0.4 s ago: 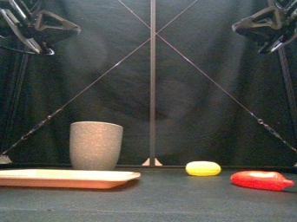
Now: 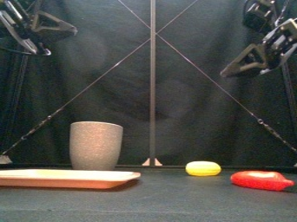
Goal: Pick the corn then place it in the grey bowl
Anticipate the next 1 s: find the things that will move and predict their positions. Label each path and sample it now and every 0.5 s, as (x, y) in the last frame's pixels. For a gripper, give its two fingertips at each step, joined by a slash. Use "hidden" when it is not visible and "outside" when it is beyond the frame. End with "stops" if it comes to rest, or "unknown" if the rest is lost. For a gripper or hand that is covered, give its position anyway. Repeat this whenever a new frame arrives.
left gripper: (76, 31)/(75, 33) (75, 37)/(74, 39) (74, 41)/(73, 44)
right gripper: (221, 74)/(222, 76) (206, 119)/(208, 121) (204, 149)/(210, 152)

